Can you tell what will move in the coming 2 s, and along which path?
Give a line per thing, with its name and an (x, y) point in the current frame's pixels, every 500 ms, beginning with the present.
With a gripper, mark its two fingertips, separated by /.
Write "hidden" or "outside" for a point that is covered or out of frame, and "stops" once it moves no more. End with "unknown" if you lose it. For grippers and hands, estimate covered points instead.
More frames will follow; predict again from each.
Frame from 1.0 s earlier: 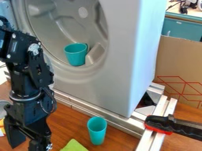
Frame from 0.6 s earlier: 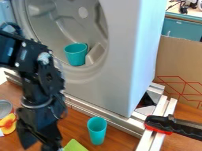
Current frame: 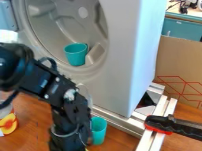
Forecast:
green cloth: (73, 149) hidden (73, 150) (54, 149) (39, 146)
black robot gripper: outside outside outside (52, 150)/(71, 150) (37, 146)/(56, 150)

